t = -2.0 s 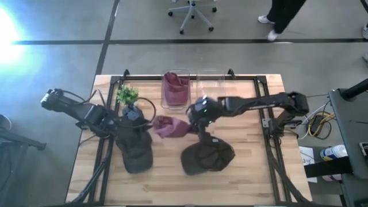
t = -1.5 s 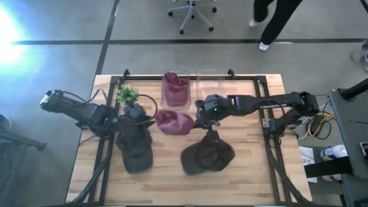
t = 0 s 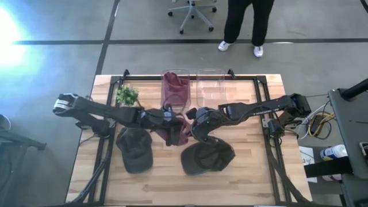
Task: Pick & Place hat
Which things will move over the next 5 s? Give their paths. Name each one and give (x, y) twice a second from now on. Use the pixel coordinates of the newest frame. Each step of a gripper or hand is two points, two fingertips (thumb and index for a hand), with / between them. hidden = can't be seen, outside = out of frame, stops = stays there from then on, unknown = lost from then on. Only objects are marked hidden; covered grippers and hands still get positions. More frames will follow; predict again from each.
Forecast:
maroon baseball cap: (173, 130) (174, 131) (174, 132) (175, 129) (175, 130) (174, 132) (175, 129) (171, 98) (171, 89) (171, 85) (171, 86)
robot's left gripper: (185, 123)/(186, 127) (177, 121)/(178, 125) (162, 121)/(163, 125) (169, 129)/(169, 132) (176, 129)/(176, 133) (176, 129)/(177, 133) (170, 116)/(170, 120) (154, 105)/(155, 109) (149, 110)/(150, 114) (144, 106)/(145, 110) (144, 105)/(146, 109)
robot's right gripper: (188, 136)/(188, 136) (187, 136)/(187, 136) (188, 135)/(188, 135) (187, 134)/(187, 133) (184, 133)/(184, 133) (183, 133)/(183, 132) (186, 131)/(186, 131) (176, 102)/(176, 102) (173, 88)/(173, 88) (172, 89)/(172, 89) (172, 91)/(172, 91)

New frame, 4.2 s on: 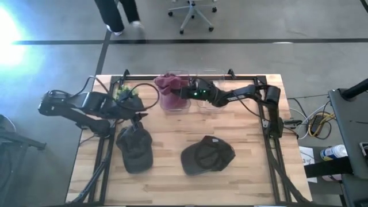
maroon baseball cap: (171, 85) (171, 84) (171, 88) (173, 90) (177, 90) stops
robot's left gripper: (146, 109)/(148, 113) (144, 105)/(145, 109) (144, 105)/(146, 109) (144, 106)/(146, 109) (155, 107)/(156, 110) (164, 100)/(165, 104) (167, 96)/(168, 100) (175, 88)/(176, 91) (183, 77)/(184, 80) (172, 68)/(173, 71) (170, 83)/(171, 85)
robot's right gripper: (171, 89)/(171, 89) (172, 89)/(172, 89) (173, 96)/(174, 96) (180, 102)/(182, 100) (186, 102)/(188, 100) (184, 100)/(186, 97) (185, 102)/(190, 96) (189, 100)/(195, 92) (191, 101)/(195, 93) (195, 93)/(201, 84) (191, 88)/(197, 81)

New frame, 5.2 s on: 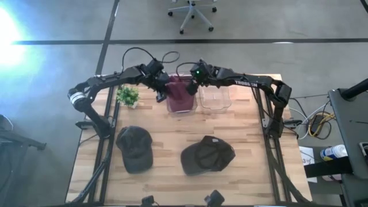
hand on the right: outside outside outside (211, 206)/(216, 198) (211, 206)/(215, 200) (211, 206)/(214, 202) outside outside (201, 206)/(204, 202) (201, 206)/(205, 201) (202, 206)/(206, 199)
robot's left gripper: (168, 90)/(169, 93) (166, 87)/(167, 89) (165, 85)/(166, 88) (165, 85)/(166, 87) (167, 88)/(168, 91) (174, 87)/(175, 90) (174, 87)/(174, 89) stops
robot's right gripper: (190, 83)/(196, 77) (183, 87)/(189, 81) (185, 88)/(190, 83) (187, 79)/(191, 72) (194, 94)/(195, 86) (192, 94)/(192, 88) (192, 94)/(193, 88) (185, 81)/(186, 75) (179, 86)/(181, 81) (179, 88)/(181, 84) (179, 83)/(181, 77)

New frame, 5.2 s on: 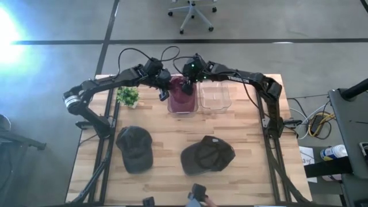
hand on the right: (203, 205)/(206, 198) (201, 206)/(204, 200) (201, 206)/(204, 199) (205, 206)/(209, 200) (209, 206)/(213, 201) (213, 206)/(217, 203) (215, 206)/(219, 203) outside outside outside outside
robot's left gripper: (172, 84)/(173, 87) (173, 81)/(174, 84) (176, 85)/(177, 87) (175, 81)/(176, 84) (175, 82)/(176, 85) (175, 84)/(176, 86) (174, 81)/(175, 84) (164, 87)/(165, 90) (160, 120)/(159, 124) (168, 131)/(166, 135) (172, 134)/(171, 137)
robot's right gripper: (180, 84)/(183, 77) (179, 82)/(181, 78) (180, 83)/(181, 81) (188, 80)/(189, 76) (190, 88)/(191, 86) (190, 89)/(192, 86) (192, 84)/(193, 80) (192, 85)/(194, 81) (199, 106)/(200, 102) (209, 136)/(208, 131) (216, 163)/(214, 159)

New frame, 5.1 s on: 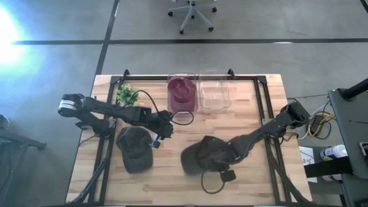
black baseball cap: (208, 156) (206, 153) (206, 153) (206, 154) (207, 153) (201, 148) (190, 141) (203, 143) (207, 136) (195, 141) (194, 150)
robot's left gripper: (173, 134)/(171, 137) (173, 133)/(172, 137) (175, 134)/(173, 137) (180, 134)/(178, 137) (180, 134)/(178, 137) (177, 123)/(177, 127) (170, 121)/(170, 125) (167, 129)/(168, 133) (173, 138)/(174, 142) (181, 153)/(182, 156) (179, 160)/(180, 163)
robot's right gripper: (215, 167)/(214, 162) (209, 174)/(208, 169) (206, 171)/(204, 166) (203, 172)/(202, 168) (204, 163)/(204, 163) (198, 149)/(198, 149) (186, 131)/(186, 131) (194, 141)/(193, 141) (205, 149)/(205, 149) (190, 163)/(190, 163) (190, 169)/(189, 167)

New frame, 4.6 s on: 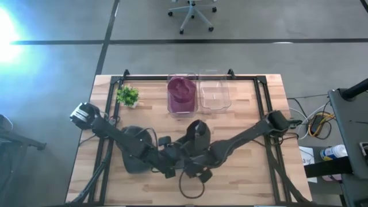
black baseball cap: (191, 143) (195, 152) (193, 151) (189, 155) (188, 155) (189, 156) (189, 156) (189, 156) (189, 159) (189, 158) (187, 153)
robot's left gripper: (181, 155)/(181, 159) (179, 160)/(180, 163) (173, 160)/(174, 164) (172, 163)/(172, 167) (171, 162)/(171, 166) (168, 144)/(169, 147) (169, 141)/(170, 146) (170, 146)/(171, 152) (172, 153)/(172, 157) (172, 156)/(172, 156) (174, 150)/(174, 150)
robot's right gripper: (187, 165)/(187, 164) (195, 172)/(193, 167) (223, 158)/(225, 152) (212, 151)/(214, 148) (211, 146)/(212, 142) (214, 156)/(216, 149) (217, 161)/(220, 153) (217, 161)/(220, 154) (216, 162)/(219, 155) (213, 154)/(216, 149) (200, 155)/(202, 150)

